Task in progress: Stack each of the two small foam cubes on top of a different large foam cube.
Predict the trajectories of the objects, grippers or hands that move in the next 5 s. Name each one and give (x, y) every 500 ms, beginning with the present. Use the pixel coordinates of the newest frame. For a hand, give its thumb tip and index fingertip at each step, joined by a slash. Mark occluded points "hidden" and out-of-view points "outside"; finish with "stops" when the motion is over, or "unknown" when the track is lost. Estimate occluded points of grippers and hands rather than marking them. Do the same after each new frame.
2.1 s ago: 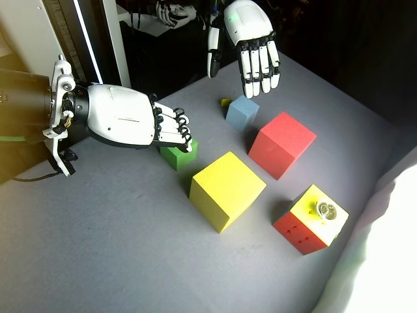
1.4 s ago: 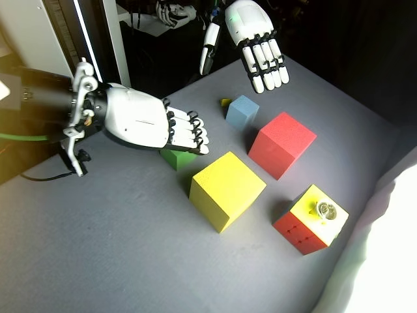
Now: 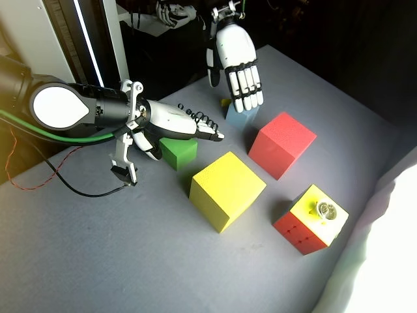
small green foam cube: (179, 151) (179, 151) (179, 151) (178, 151) (177, 152) (177, 152) (177, 150) (180, 136) (184, 123) (202, 126) (214, 141)
small light blue foam cube: (242, 113) (242, 113) (242, 113) (241, 113) (240, 113) (239, 112) (238, 111) (241, 103) (244, 95) (250, 91) (256, 92)
left robot hand: (158, 158)/(216, 128) (161, 163)/(219, 134) (160, 164)/(218, 135) (161, 164)/(217, 136) (162, 164)/(211, 138) (163, 164)/(205, 141) (165, 162)/(201, 142) (169, 150)/(208, 135) (174, 138)/(216, 128) (191, 144)/(237, 132) (203, 160)/(251, 147)
right robot hand: (214, 86)/(240, 112) (216, 95)/(243, 120) (221, 99)/(248, 123) (221, 102)/(249, 127) (222, 104)/(247, 128) (224, 105)/(245, 130) (225, 104)/(243, 129) (227, 95)/(245, 120) (228, 85)/(247, 110) (232, 81)/(253, 109) (239, 83)/(264, 110)

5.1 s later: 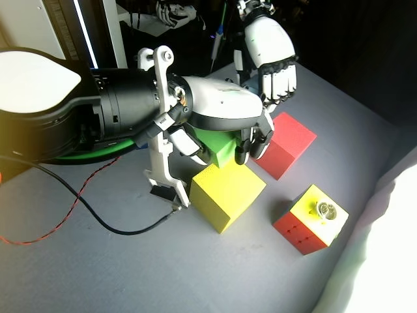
small green foam cube: (217, 144) (230, 170) (238, 172) stops
small light blue foam cube: (257, 92) (268, 101) (281, 108) (288, 114) (290, 116) (290, 117) (291, 117) (291, 117) (289, 118) (287, 121) (287, 121)
left robot hand: (206, 163)/(254, 150) (215, 188)/(268, 176) (225, 189)/(277, 177) (226, 193)/(276, 183) (225, 194)/(275, 183) (224, 194)/(275, 183) (223, 193)/(278, 178) (221, 193)/(283, 172) (219, 192)/(285, 170) (215, 183)/(292, 156) (214, 177)/(293, 150)
right robot hand: (240, 83)/(267, 110) (253, 93)/(276, 118) (264, 102)/(289, 125) (272, 109)/(295, 132) (273, 111)/(296, 135) (274, 111)/(296, 135) (273, 113)/(299, 140) (271, 114)/(303, 146) (262, 119)/(305, 147) (255, 118)/(310, 147) (248, 115)/(315, 145)

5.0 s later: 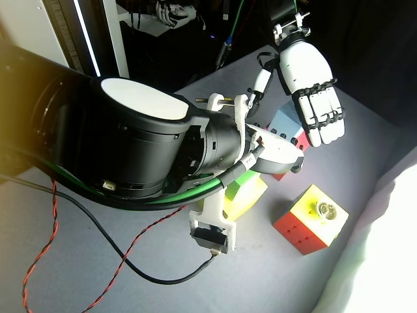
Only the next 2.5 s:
left robot hand: (214, 177)/(293, 150) (216, 164)/(295, 142) (218, 116)/(294, 111) (216, 107)/(282, 112) (211, 115)/(272, 128) (208, 124)/(251, 145)
right robot hand: (248, 115)/(315, 145) (239, 95)/(310, 133) (229, 85)/(297, 111) (212, 73)/(272, 106) (189, 56)/(223, 96) (187, 53)/(210, 91)

